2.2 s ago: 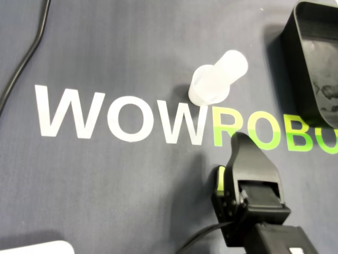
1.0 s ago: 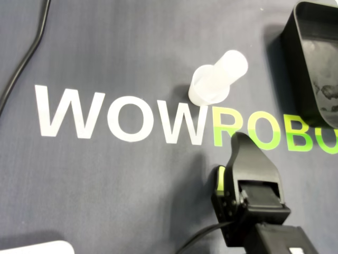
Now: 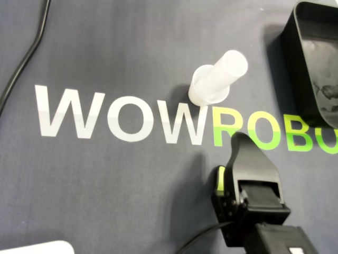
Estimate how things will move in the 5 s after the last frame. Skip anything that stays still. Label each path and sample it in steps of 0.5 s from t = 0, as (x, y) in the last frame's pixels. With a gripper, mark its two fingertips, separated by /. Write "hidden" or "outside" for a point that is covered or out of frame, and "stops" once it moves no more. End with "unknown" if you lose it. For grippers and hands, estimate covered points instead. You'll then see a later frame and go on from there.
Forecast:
gripper: (221, 148)/(215, 168) (221, 148)/(215, 168) (221, 148)/(215, 168) (221, 148)/(215, 168) (221, 148)/(215, 168) (221, 148)/(215, 168) (220, 148)/(215, 168) (220, 148)/(215, 167) (224, 138)/(218, 158) (234, 112)/(228, 133) (218, 97)/(239, 106)

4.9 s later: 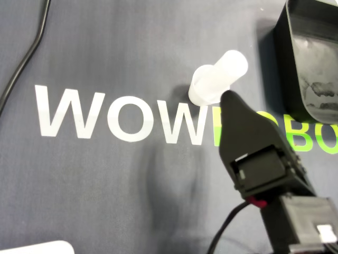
white plastic tube: (221, 76) (221, 76) (221, 76) (221, 76) (221, 76) (221, 76) (221, 76) (224, 79) (229, 81) (242, 71) (275, 49)
translucent plastic cup: (209, 86) (209, 86) (209, 86) (209, 86) (209, 86) (209, 86) (209, 86) (211, 89) (212, 95) stops
gripper: (219, 99)/(236, 112) (219, 97)/(246, 100) (219, 74)/(244, 77) (210, 61)/(236, 64) (207, 54)/(232, 57) (199, 51)/(222, 54) (197, 51)/(217, 53) (205, 61)/(214, 62) (209, 62)/(213, 62) (219, 43)/(224, 44) outside

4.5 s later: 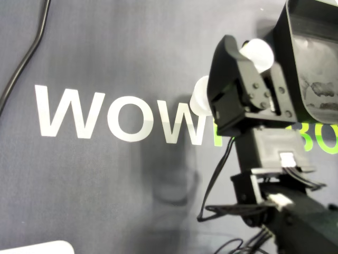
white plastic tube: (242, 71) (275, 49) (308, 28) (335, 11) hidden hidden hidden hidden hidden hidden (245, 55)
gripper: (219, 43)/(224, 44) outside outside outside outside outside outside outside outside outside/(272, 2) (221, 23)/(226, 24)

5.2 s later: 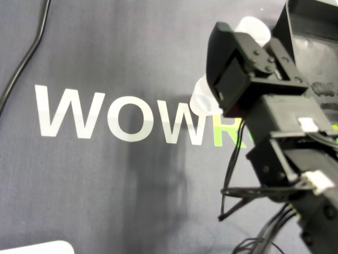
white plastic tube: (234, 56) (236, 63) (235, 66) (229, 71) (224, 84) stops
gripper: (214, 29)/(219, 29) (215, 37)/(220, 38) (215, 45)/(219, 46) (211, 49)/(216, 49) (194, 62)/(213, 63) (220, 13)/(247, 17) (270, 47)/(267, 73) (227, 128)/(223, 150) (218, 147)/(214, 166) (214, 147)/(210, 166) (213, 147)/(210, 167)

